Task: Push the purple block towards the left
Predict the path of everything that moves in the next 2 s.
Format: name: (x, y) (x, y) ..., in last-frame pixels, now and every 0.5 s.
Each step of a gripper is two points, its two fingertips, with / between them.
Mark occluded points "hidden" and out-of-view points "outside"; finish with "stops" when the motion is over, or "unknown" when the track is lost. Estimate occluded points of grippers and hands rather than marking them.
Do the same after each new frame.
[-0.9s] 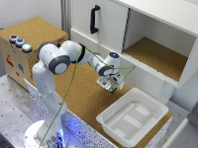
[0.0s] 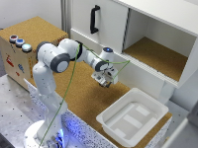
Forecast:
gripper: (106, 82)/(106, 82) (102, 79)/(102, 79) (98, 76)/(98, 76) (94, 72)/(94, 72) (89, 70)/(89, 70)

